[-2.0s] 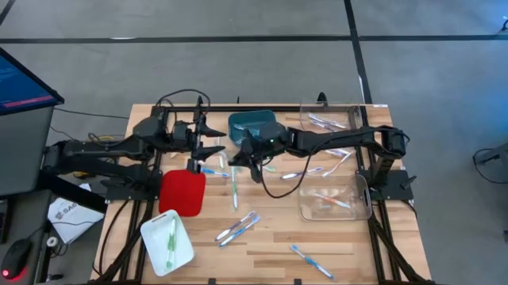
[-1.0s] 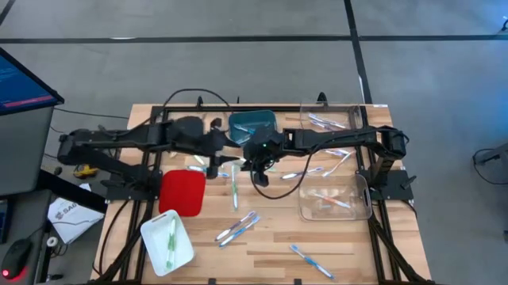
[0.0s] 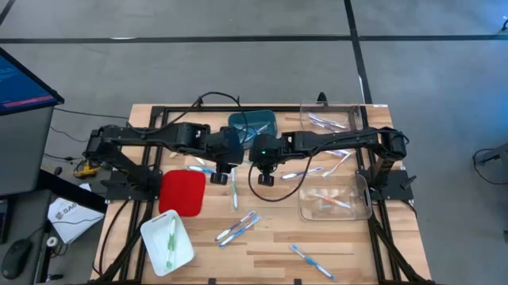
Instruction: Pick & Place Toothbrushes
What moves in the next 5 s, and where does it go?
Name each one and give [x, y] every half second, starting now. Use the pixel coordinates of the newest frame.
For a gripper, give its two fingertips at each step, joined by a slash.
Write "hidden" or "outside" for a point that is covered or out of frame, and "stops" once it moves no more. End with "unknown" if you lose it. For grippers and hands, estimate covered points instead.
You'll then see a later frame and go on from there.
robot's left gripper: [239, 155]/[237, 165] [238, 152]/[236, 161] [236, 156]/[236, 158] [235, 157]/[234, 158] [232, 157]/[232, 158] [228, 164]/[228, 165] [224, 166]/[224, 167] [219, 163]/[219, 164] [218, 169]/[218, 170] [223, 168]/[223, 169] [224, 162]/[224, 164]
robot's right gripper: [255, 165]/[255, 164] [255, 165]/[255, 165] [255, 164]/[256, 163] [252, 167]/[252, 163] [251, 168]/[251, 158] [257, 168]/[257, 155] [268, 156]/[269, 145] [268, 153]/[270, 142] [269, 151]/[271, 140] [259, 167]/[258, 155] [268, 163]/[267, 156]

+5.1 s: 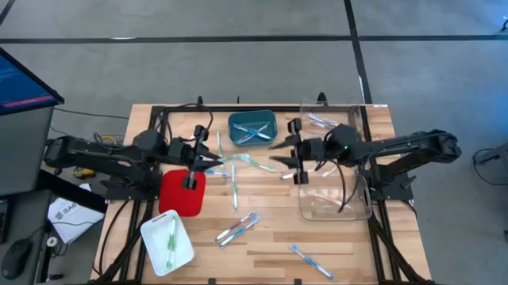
green and white toothbrush: [229, 159] [236, 157] [243, 156] [245, 157] [247, 155] [251, 151] [255, 151] stops
robot's left gripper: [225, 160]/[224, 161] [239, 164]/[238, 165] [242, 158]/[242, 159] [245, 159]/[245, 160] [246, 155]/[246, 156] [248, 151]/[248, 153] [257, 153]/[257, 154] [256, 153]/[256, 154] [254, 152]/[254, 153] stops
robot's right gripper: [269, 157]/[268, 150] [265, 154]/[264, 146] [259, 154]/[259, 141] [257, 167]/[255, 143] [256, 163]/[254, 141] [255, 159]/[255, 137] [255, 160]/[255, 138] [254, 160]/[254, 140] [255, 157]/[256, 138] stops

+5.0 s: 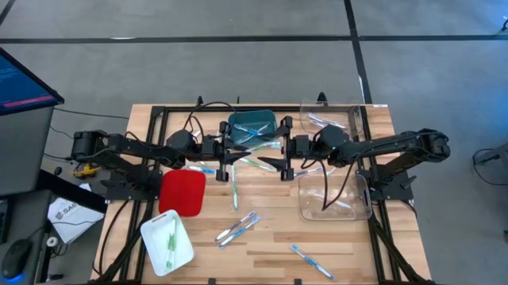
green and white toothbrush: [254, 148] [254, 148] [254, 148] [254, 148] [254, 148] [253, 148] [254, 148] [256, 149] [257, 164] [254, 178] [244, 186]
robot's left gripper: [251, 151]/[251, 152] [251, 151]/[251, 152] [251, 151]/[251, 152] [252, 151]/[252, 152] [252, 149]/[252, 154] [251, 144]/[251, 150] [243, 142]/[243, 148] [223, 141]/[221, 147] [227, 153]/[225, 155] [229, 185]/[229, 185] [230, 183]/[231, 184]
robot's right gripper: [257, 157]/[257, 137] [257, 151]/[257, 143] [257, 150]/[257, 145] [257, 148]/[257, 147] [256, 148]/[256, 148] [256, 149]/[256, 148] [256, 149]/[256, 148] [256, 150]/[256, 149] [256, 163]/[256, 163] [253, 175]/[253, 175] [241, 185]/[241, 185]

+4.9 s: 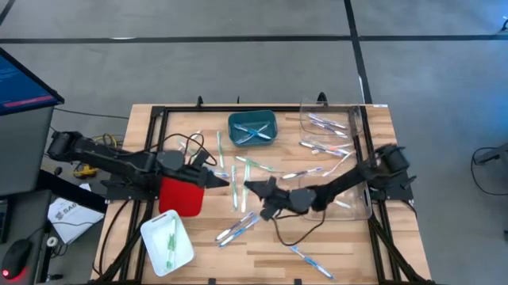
green and white toothbrush: [245, 185] [237, 189] [236, 189] [237, 187] [236, 181] [236, 177] stops
clear plastic container: [335, 197] [326, 202] stops
orange and white toothbrush: [329, 199] [317, 205] [312, 208] stops
robot's left gripper: [229, 184]/[230, 184] [233, 176]/[234, 178] [233, 174]/[234, 175] [234, 174]/[234, 176] [229, 161]/[229, 162] [232, 162]/[232, 163] [240, 167]/[239, 169] [240, 165]/[240, 167] [240, 165]/[240, 167] [240, 165]/[240, 166] [245, 166]/[245, 167]
robot's right gripper: [244, 184]/[244, 184] [234, 188]/[234, 188] [236, 188]/[236, 188] [236, 187]/[236, 187] [237, 177]/[237, 177] stops

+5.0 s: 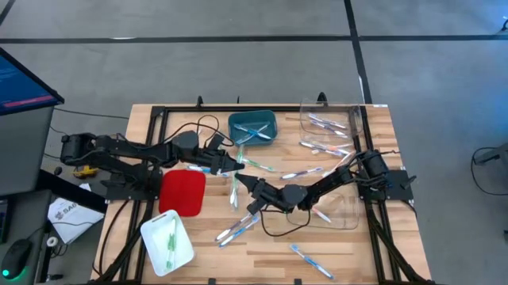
green and white toothbrush: [237, 175] [237, 174] [237, 174] [231, 169] [225, 171] [222, 181] [218, 191] [208, 199] [204, 203] [199, 222] [194, 234]
robot's left gripper: [245, 166]/[245, 167] [245, 167]/[244, 167] [244, 167]/[244, 167] [238, 161]/[238, 161] [233, 161]/[233, 162] [232, 164]/[231, 164] [229, 182]/[229, 182] [214, 189]/[214, 189] [211, 193]/[211, 193] [206, 210]/[206, 210] [200, 223]/[201, 223]
robot's right gripper: [236, 175]/[236, 175] [236, 174]/[236, 174] [237, 173]/[237, 172] [237, 175]/[239, 175] [237, 182]/[245, 180] [238, 190]/[240, 175] [247, 192]/[243, 174] [251, 168]/[246, 150] [250, 151]/[247, 134] [250, 142]/[248, 125] [251, 138]/[249, 120]

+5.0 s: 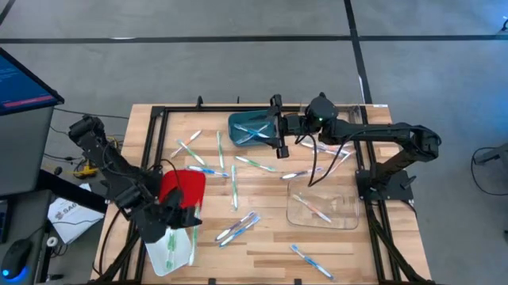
green and white toothbrush: [194, 234] [173, 235] [163, 230] [165, 223] hidden hidden hidden [174, 241] stops
robot's left gripper: [200, 223]/[201, 223] [181, 229]/[182, 230] [173, 222]/[173, 223] [177, 219]/[178, 220] [180, 226]/[180, 227] [178, 227]/[178, 228] [186, 223]/[187, 224] [187, 230]/[188, 230] [187, 228]/[188, 228] [186, 229]/[187, 229] [178, 225]/[179, 226]
robot's right gripper: [251, 138]/[249, 120] [251, 142]/[249, 125] [251, 149]/[247, 132] [250, 150]/[247, 132] [250, 150]/[247, 133] [250, 150]/[246, 133] [250, 152]/[246, 136] [251, 143]/[247, 127] [250, 143]/[247, 127] [250, 149]/[246, 133] [250, 151]/[246, 135]

